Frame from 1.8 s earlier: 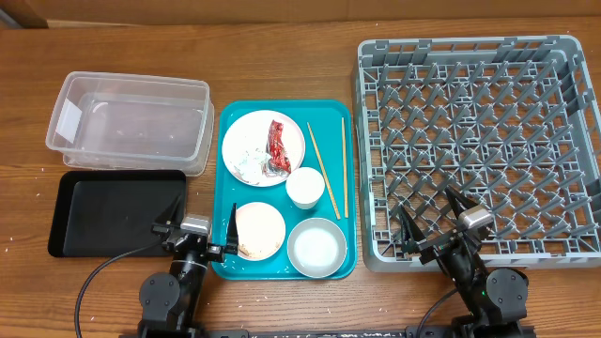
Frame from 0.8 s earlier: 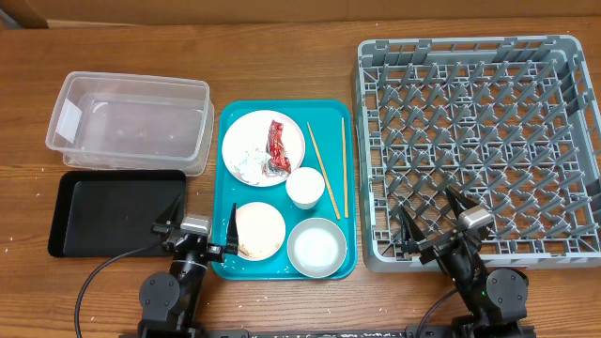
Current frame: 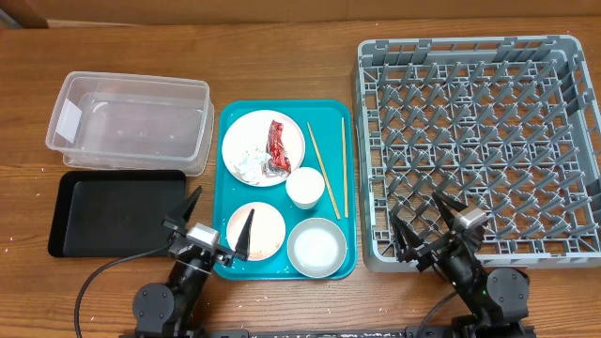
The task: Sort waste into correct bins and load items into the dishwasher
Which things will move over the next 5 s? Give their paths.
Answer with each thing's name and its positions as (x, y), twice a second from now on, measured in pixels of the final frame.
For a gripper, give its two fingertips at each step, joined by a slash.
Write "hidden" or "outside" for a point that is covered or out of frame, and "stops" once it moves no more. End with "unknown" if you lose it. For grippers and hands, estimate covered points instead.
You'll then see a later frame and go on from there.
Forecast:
white cup: (305, 188) (305, 188) (305, 188) (304, 192) (295, 153) (298, 165) (342, 178) (403, 195) (399, 211) stops
pale grey bowl: (316, 248) (316, 248) (316, 248) (316, 248) (316, 248) (316, 248) (316, 248) (316, 248) (316, 248) (319, 246) (320, 225)
robot's left gripper: (201, 188)/(251, 210) (199, 178)/(249, 195) (264, 179)/(302, 186) (288, 191)/(288, 191) (280, 151)/(280, 151) (294, 164)/(294, 164) (260, 163)/(276, 157) (229, 178)/(259, 170) (248, 188)/(287, 193) (295, 209)/(321, 219) (298, 228)/(298, 228)
robot's right gripper: (393, 215)/(432, 192) (409, 200)/(454, 188) (392, 180)/(433, 174) (381, 183)/(414, 184) (334, 196)/(351, 165) (304, 182)/(311, 156) (330, 188)/(348, 174) (406, 192)/(437, 200) (381, 190)/(425, 201) (389, 168)/(433, 179) (388, 172)/(430, 182)

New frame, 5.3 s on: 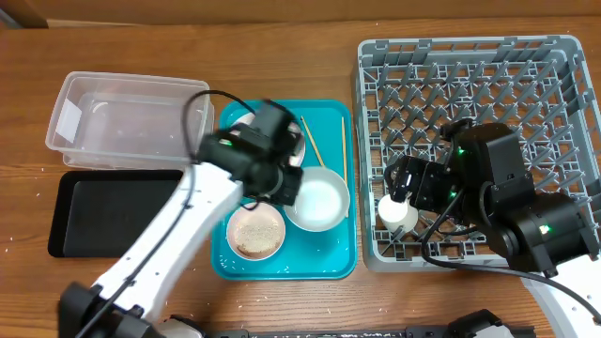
pale grey bowl: (316, 199) (317, 215) (317, 231) (318, 233) (318, 233) (318, 233) (318, 233) (318, 233) (318, 233) (318, 233) (324, 237)
crumpled white napkin: hidden hidden (250, 157) hidden hidden hidden (146, 115) (146, 115) hidden (146, 116) (146, 116)
red wrapper: hidden hidden (277, 148) (277, 148) (273, 148) (271, 148) (272, 148) (246, 117) hidden (174, 116) (174, 116)
robot's left gripper: (288, 193)/(288, 193) (272, 187)/(272, 187) (283, 220)/(305, 226) (220, 162)/(258, 159) (243, 167)/(244, 167) (150, 122)/(183, 112) (250, 140)/(278, 140) (262, 158)/(262, 158) (140, 127)/(178, 109) (223, 158)/(258, 158) (265, 225)/(288, 223)
robot's right gripper: (385, 174)/(428, 182) (362, 182)/(399, 177) (361, 185)/(400, 180) (361, 185)/(400, 180) (361, 185)/(400, 181) (361, 186)/(400, 181) (361, 186)/(400, 181) (358, 184)/(396, 182) (358, 185)/(396, 183) (359, 188)/(397, 186) (360, 191)/(398, 189)

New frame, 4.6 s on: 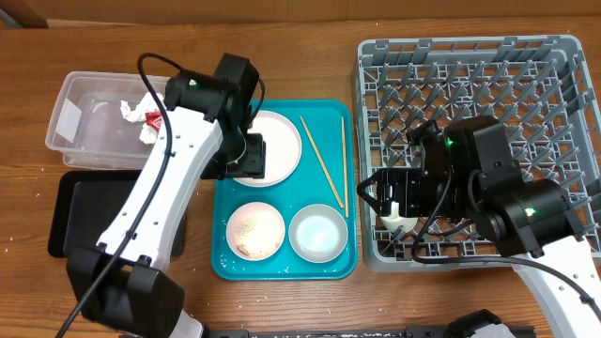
pale grey bowl: (318, 233) (326, 239) stops
pink bowl: (255, 231) (255, 231) (244, 223) (202, 206) (162, 190) (153, 184) (154, 183) (202, 205) (239, 226) stops
white rice: (255, 234) (255, 234) (245, 228) (198, 215) (156, 210) (155, 221) stops
robot's left gripper: (226, 178)/(257, 177) (268, 229)/(288, 226) (270, 231)/(271, 231) (225, 183)/(225, 183) (164, 178)/(164, 178) (148, 175)/(148, 175) (148, 175)/(148, 175) (216, 198)/(216, 197) (253, 229)/(268, 227) (185, 192)/(225, 181) (147, 200)/(203, 191)
robot's right gripper: (360, 190)/(398, 188) (360, 191)/(398, 189) (360, 192)/(399, 190) (360, 194)/(399, 192) (360, 194)/(399, 192) (360, 194)/(399, 192) (360, 194)/(399, 193) (359, 187)/(397, 185) (359, 187)/(397, 185) (294, 210)/(330, 197) (337, 160)/(388, 155)

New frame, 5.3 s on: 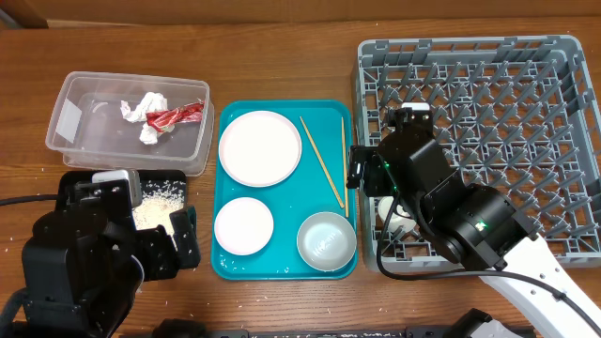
pink bowl: (243, 226) (243, 226) (243, 226) (243, 226) (243, 226) (243, 226) (244, 227) (261, 217) (358, 129) (415, 122) (472, 115)
robot's left gripper: (129, 220)/(193, 211) (127, 222)/(192, 214) (177, 193)/(230, 202) (198, 197)/(245, 208) stops
robot's right gripper: (351, 151)/(404, 150) (351, 151)/(404, 150) (351, 151)/(404, 150) (351, 151)/(404, 150) (342, 151)/(394, 149) (256, 218)/(294, 204) (264, 223)/(283, 217) (278, 224)/(279, 224) (443, 121)/(444, 121) (520, 128)/(520, 128) (502, 126)/(502, 126)

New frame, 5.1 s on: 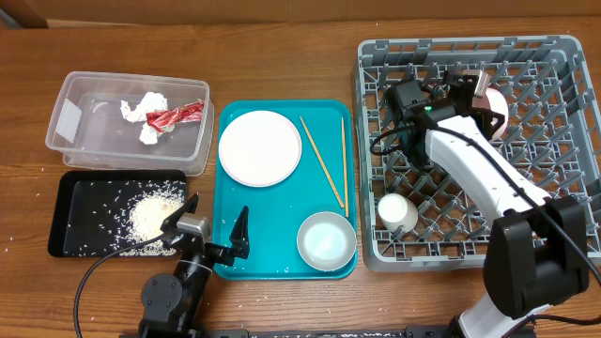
pale grey bowl: (327, 241) (327, 241) (327, 241) (327, 241) (327, 241) (327, 241) (327, 241) (327, 241) (327, 239) (308, 199) hidden
pink bowl: (487, 113) (478, 122) (467, 131) (471, 126) (469, 123) (439, 140) (430, 146) stops
robot's right gripper: (502, 123)/(503, 123) (495, 138)/(495, 138) (482, 137)/(482, 137) (490, 123)/(490, 123) (475, 133)/(478, 133) (454, 158)/(465, 156) (370, 164)/(381, 164) (323, 213)/(342, 205) (335, 220)/(343, 211) (328, 190)/(328, 190) (468, 113)/(469, 113)

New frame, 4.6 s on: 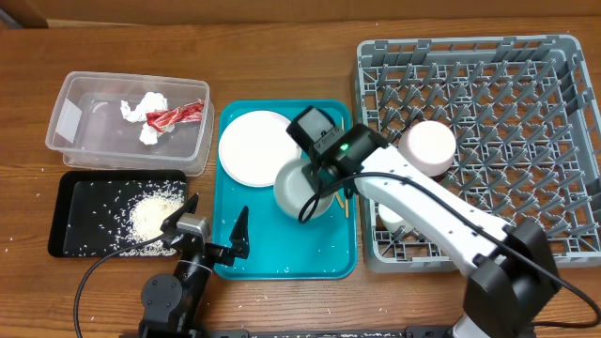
pale grey bowl: (303, 189) hidden hidden hidden (535, 126) (525, 126) (516, 125) (519, 126) (520, 130) (508, 141) (497, 142)
robot's right gripper: (331, 174)/(331, 174) (504, 114)/(504, 114) (568, 140)/(569, 140) (559, 142)/(559, 142) (556, 147)/(556, 147) (561, 143)/(562, 143) (530, 135)/(530, 135) (557, 134)/(557, 134) (525, 142)/(528, 142) (487, 134)/(503, 135) (430, 135)/(451, 138)

